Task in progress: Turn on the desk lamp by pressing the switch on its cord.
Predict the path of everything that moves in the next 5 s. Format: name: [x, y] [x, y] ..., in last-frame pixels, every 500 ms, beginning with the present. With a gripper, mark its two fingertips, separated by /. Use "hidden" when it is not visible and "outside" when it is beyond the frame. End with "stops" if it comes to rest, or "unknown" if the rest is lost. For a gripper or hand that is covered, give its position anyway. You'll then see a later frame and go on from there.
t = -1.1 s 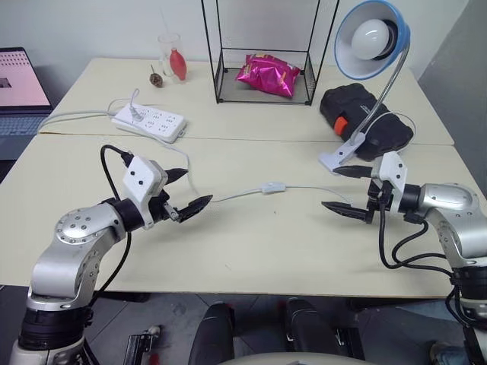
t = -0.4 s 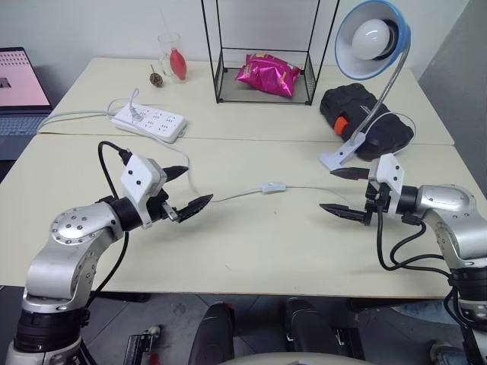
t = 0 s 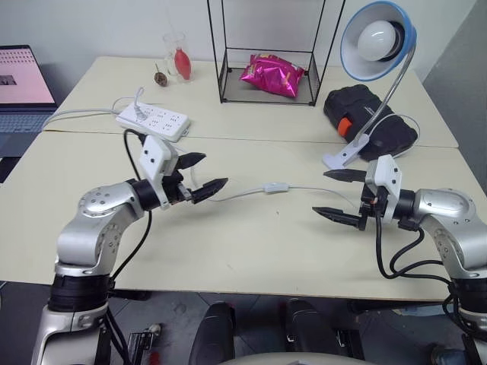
white inline cord switch: [276, 188] [274, 187] [274, 187] [275, 187] [275, 186] [273, 177] [270, 175] [270, 174] [270, 173] [271, 171] [271, 176]
left gripper: [206, 155]/[228, 179] [248, 174]/[264, 190] [261, 182]/[275, 195] [263, 184]/[274, 195] [264, 183]/[272, 192] [263, 176]/[270, 186] [261, 174]/[269, 184] [260, 175]/[268, 184] [260, 174]/[269, 183] [261, 173]/[269, 182] [260, 177]/[268, 187]
right gripper: [323, 174]/[312, 208] [320, 177]/[306, 213] [319, 178]/[304, 216] [316, 182]/[301, 219] [308, 191]/[291, 219] [288, 196]/[273, 195] [279, 183]/[271, 168] [276, 181]/[267, 162] [274, 180]/[266, 165] [271, 179]/[265, 169] [289, 186]/[279, 190]

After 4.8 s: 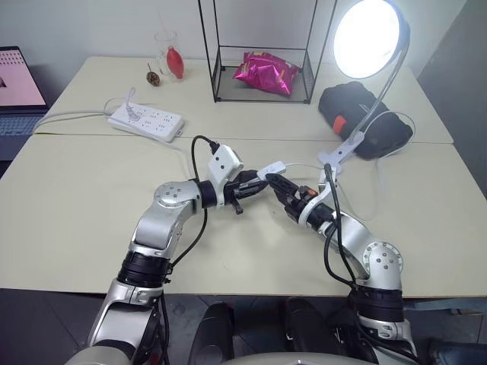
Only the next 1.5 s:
white inline cord switch: [272, 170] [270, 185] [271, 191] [272, 191]
left gripper: [261, 173]/[269, 182] [260, 183]/[267, 194] [253, 179]/[262, 195] [240, 165]/[254, 189]
right gripper: [272, 185]/[266, 175] [314, 187]/[300, 212] [327, 180]/[315, 215] [333, 171]/[322, 206]

